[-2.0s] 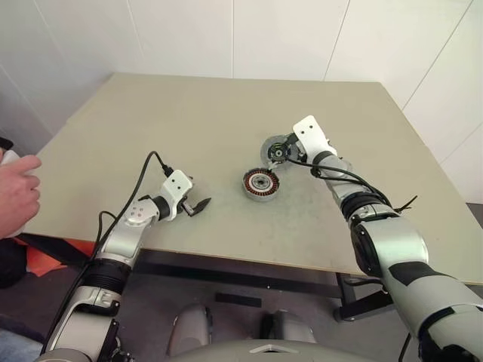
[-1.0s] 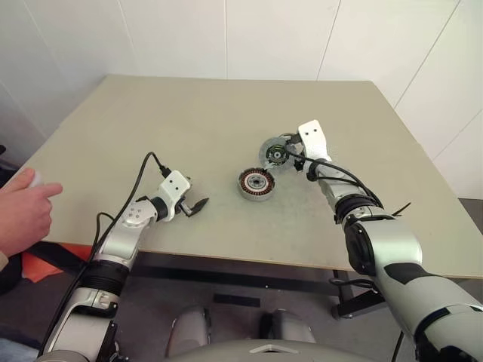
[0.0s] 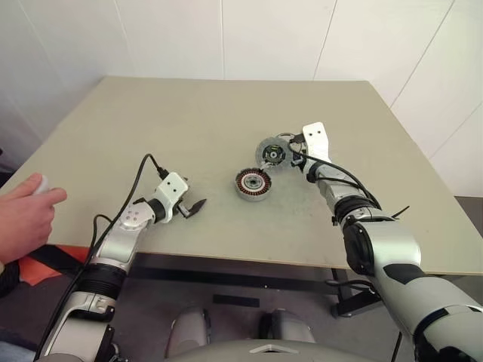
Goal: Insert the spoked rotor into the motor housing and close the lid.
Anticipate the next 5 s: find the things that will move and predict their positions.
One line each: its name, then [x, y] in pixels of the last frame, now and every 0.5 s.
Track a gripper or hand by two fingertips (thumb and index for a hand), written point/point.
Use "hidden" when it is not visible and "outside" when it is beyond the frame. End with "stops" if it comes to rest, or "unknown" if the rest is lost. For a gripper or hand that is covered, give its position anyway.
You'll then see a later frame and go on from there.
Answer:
spoked rotor: [286, 143] [291, 144] [291, 144] [291, 144] [292, 144] [294, 144] stops
left gripper: [206, 199]/[187, 179] [204, 190]/[182, 172] [194, 172]/[169, 159] [189, 161]/[162, 151] [185, 157]/[157, 148] [180, 152]/[151, 145] [175, 147]/[145, 142] [172, 144]/[141, 140] [173, 146]/[142, 141] [172, 148]/[143, 142] [172, 150]/[143, 144]
right gripper: [289, 146]/[302, 140] [311, 140]/[322, 136] [321, 137]/[331, 134] [321, 136]/[332, 133] [320, 136]/[330, 133] [318, 137]/[326, 136] [315, 139]/[322, 139] [310, 140]/[316, 142] [303, 143]/[306, 146] [301, 146]/[303, 150] [298, 150]/[300, 154]
human hand: [39, 174]/[66, 195] [18, 172]/[48, 188] [1, 173]/[34, 184] [0, 175]/[31, 185] [2, 174]/[31, 184] [10, 169]/[32, 178] [18, 163]/[33, 173] [31, 164]/[38, 174] [60, 176]/[60, 187] [56, 177]/[57, 189] [53, 178]/[53, 190]

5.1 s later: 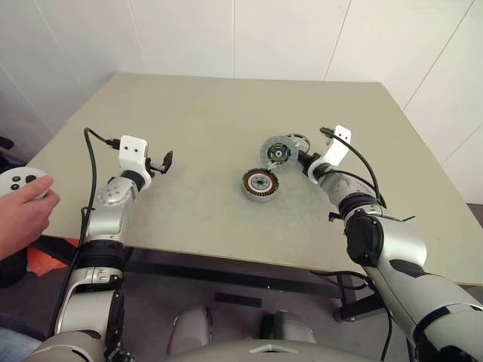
spoked rotor: [297, 144] [300, 135] [306, 127] [312, 118] [309, 111] [285, 209] [299, 240] [301, 241] stops
round motor housing: [260, 185] [261, 185] [261, 185] [262, 185] [264, 185] [268, 186] [269, 187] [270, 187] [272, 188] stops
gray motor lid: [279, 152] [279, 153] [280, 153] [280, 153] [283, 153] [286, 155] [288, 155] [290, 156] [292, 157] stops
left gripper: [172, 150]/[143, 144] [174, 151]/[146, 145] [176, 153]/[148, 146] [179, 155]/[151, 147] [191, 159]/[165, 150] [199, 158]/[172, 148] [199, 157]/[173, 146] [202, 159]/[176, 149] [205, 162]/[179, 152] [209, 166]/[184, 156] [210, 167]/[186, 156]
right gripper: [297, 151]/[299, 155] [304, 142]/[305, 146] [312, 132]/[313, 136] [320, 121]/[321, 125] [324, 102]/[326, 106] [304, 143]/[305, 145] [297, 152]/[297, 154] [326, 194]/[327, 197] [347, 229]/[347, 232] [334, 234]/[333, 239] [321, 240]/[322, 243]
human hand: [52, 178]/[52, 191] [37, 169]/[40, 181] [18, 158]/[25, 169] [0, 147]/[11, 157] outside outside outside outside outside outside outside

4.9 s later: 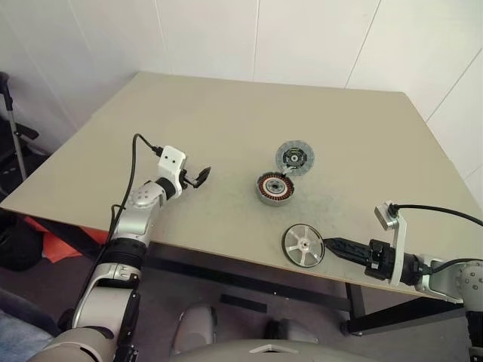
spoked rotor: [303, 245] [297, 241] [295, 241] [285, 218] [267, 180] [266, 183] [269, 182] [269, 182] [269, 184] [269, 181] [272, 178]
gray motor lid: [295, 158] [295, 158] [291, 159] [289, 158] [287, 156] [287, 156] [288, 157] [286, 157] [285, 157] [285, 153] [287, 149]
right gripper: [323, 240]/[324, 243] [313, 241]/[314, 243] [309, 239]/[310, 240] [296, 215]/[297, 216] [275, 176]/[276, 179] [277, 180]/[278, 183] [277, 179]/[278, 182] [277, 176]/[279, 177] stops

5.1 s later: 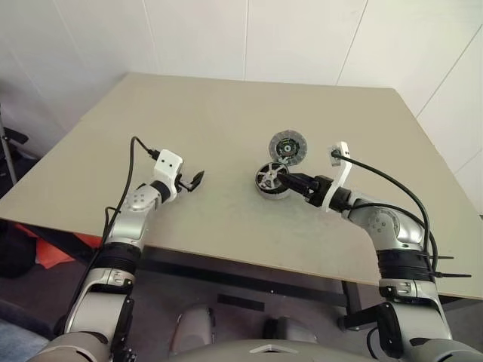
spoked rotor: [272, 177] [274, 179] [272, 180] [271, 180] [272, 180] [270, 179] [265, 178] [263, 177] [264, 174] [262, 176] [256, 182]
round motor housing: [272, 183] [273, 183] [272, 183] [271, 183] [272, 183] [270, 182] [265, 181] [263, 180] [263, 178] [262, 180] [256, 187]
gray motor lid: [288, 148] [285, 149] [284, 149] [282, 150] [283, 149] [282, 148] [279, 148] [281, 147] [288, 153] [295, 168] [295, 180]
left gripper: [204, 170]/[182, 158] [204, 170]/[182, 158] [204, 170]/[182, 158] [202, 167]/[180, 155] [210, 164]/[187, 149] [221, 160]/[198, 143] [213, 164]/[190, 148] [211, 163]/[188, 148] [211, 164]/[187, 148] [211, 167]/[187, 151] [211, 170]/[188, 155]
right gripper: [276, 175]/[281, 174] [272, 177]/[288, 169] [268, 172]/[285, 162] [266, 170]/[282, 159] [278, 182]/[281, 171] [289, 202]/[284, 185] [288, 201]/[282, 181] [285, 197]/[277, 170] [277, 192]/[272, 167] [261, 190]/[263, 171] [265, 187]/[270, 174]

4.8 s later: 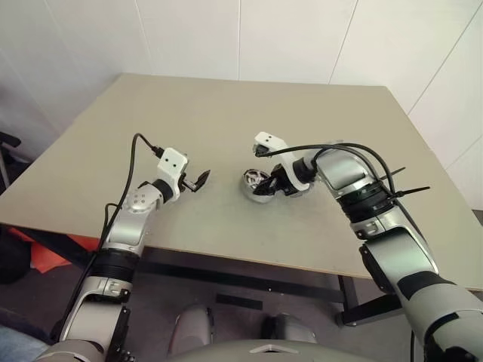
spoked rotor: [258, 181] [254, 184] [249, 187] [248, 189] [249, 189] hidden hidden hidden hidden hidden hidden
round motor housing: [258, 186] [254, 188] [249, 191] stops
gray motor lid: [297, 179] [292, 181] [286, 183] [283, 183] [282, 183] [271, 184] [257, 186] [248, 188] stops
right gripper: [253, 193]/[259, 180] [283, 178]/[286, 166] [314, 163]/[314, 151] [326, 172]/[324, 156] [297, 184]/[297, 171] [277, 185]/[278, 176] [259, 183]/[261, 178] [245, 181]/[249, 177] [246, 171]/[249, 166] [239, 185]/[251, 164] [236, 198]/[250, 174]

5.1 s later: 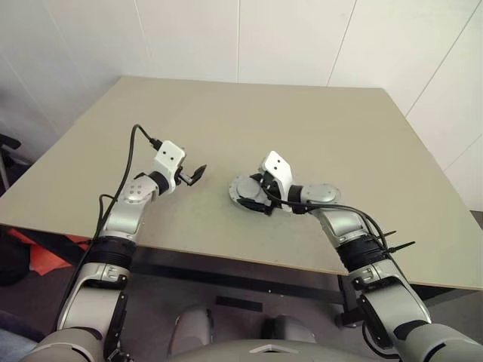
left gripper: [207, 164]/[183, 148] [206, 164]/[183, 148] [205, 166]/[183, 149] [205, 167]/[183, 152] [205, 167]/[183, 152] [205, 168]/[183, 152] [205, 169]/[183, 153] [205, 170]/[183, 153] [217, 168]/[193, 155] [240, 163]/[225, 160] [233, 175]/[224, 174]
right gripper: [236, 200]/[249, 176] [236, 196]/[248, 176] [235, 193]/[247, 175] [233, 190]/[245, 172] [234, 192]/[245, 174] stops

